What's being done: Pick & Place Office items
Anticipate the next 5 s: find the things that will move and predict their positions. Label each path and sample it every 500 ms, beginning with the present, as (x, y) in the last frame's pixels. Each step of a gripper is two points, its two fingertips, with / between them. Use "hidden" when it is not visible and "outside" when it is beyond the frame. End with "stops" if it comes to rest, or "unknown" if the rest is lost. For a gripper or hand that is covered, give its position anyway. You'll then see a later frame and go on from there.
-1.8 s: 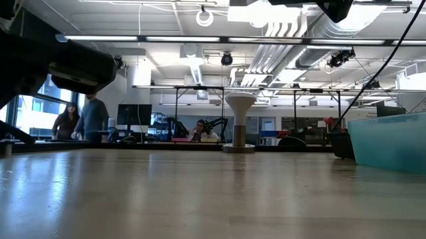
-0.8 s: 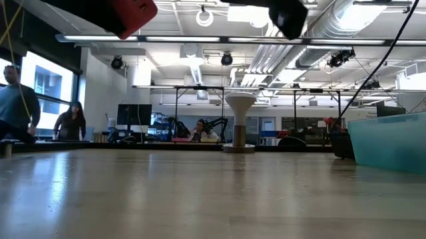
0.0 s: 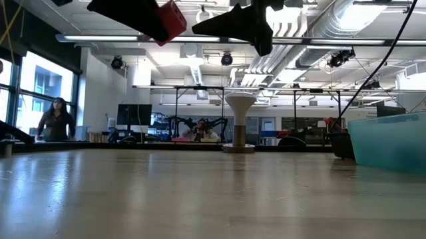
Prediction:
red cube power adapter: (166, 23) (195, 13) (202, 12) (209, 12) (223, 9) (248, 1) hidden hidden hidden hidden hidden
robot's left gripper: (168, 30)/(166, 37) (195, 17)/(195, 23) (203, 16)/(204, 23) (204, 18)/(204, 27) (197, 11)/(195, 15) outside (166, 2)/outside (163, 6)/(141, 1) (159, 8)/(133, 1) stops
robot's right gripper: outside/(194, 27) outside/(194, 27) outside/(194, 25) (185, 2)/(194, 24) outside/(202, 21) outside outside/(371, 4) (423, 69)/outside outside outside (421, 132)/outside

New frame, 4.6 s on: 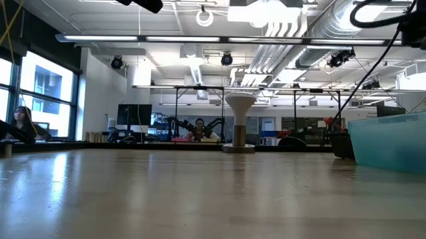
robot's left gripper: (159, 9)/(134, 1) (158, 10)/(133, 1) (158, 10)/(133, 1) (158, 10)/(133, 1) (141, 26)/(94, 4) (127, 24)/outside outside outside outside outside outside
robot's right gripper: outside (417, 130)/outside outside outside (401, 81)/(418, 91) (362, 65)/(365, 78) (321, 77)/(321, 78) (270, 48)/(270, 48) outside (304, 18)/(304, 18) (301, 23)/(301, 23)

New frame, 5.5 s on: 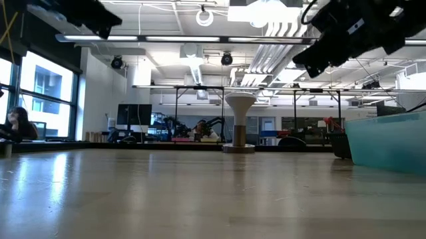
robot's left gripper: (121, 20)/(121, 20) (109, 32)/(109, 32) (104, 49)/(104, 49) (99, 57)/(99, 57) (98, 52)/(98, 52) (99, 48)/(99, 48) (98, 41)/(98, 41) (96, 43)/(96, 43) (99, 53)/(99, 53) (105, 62)/(105, 62) (107, 73)/(107, 73)
robot's right gripper: (292, 60)/(292, 60) (315, 67)/(315, 67) (333, 72)/(333, 72) (332, 72)/(332, 72) (340, 66)/(340, 66) (344, 60)/(344, 60) (349, 56)/(349, 56) (349, 46)/(348, 46) stops

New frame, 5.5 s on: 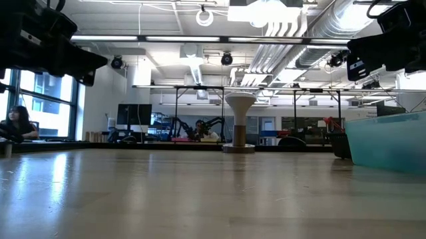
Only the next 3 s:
robot's left gripper: (104, 66)/(104, 66) (111, 70)/(111, 70) (111, 69)/(111, 69) (111, 62)/(111, 62) stops

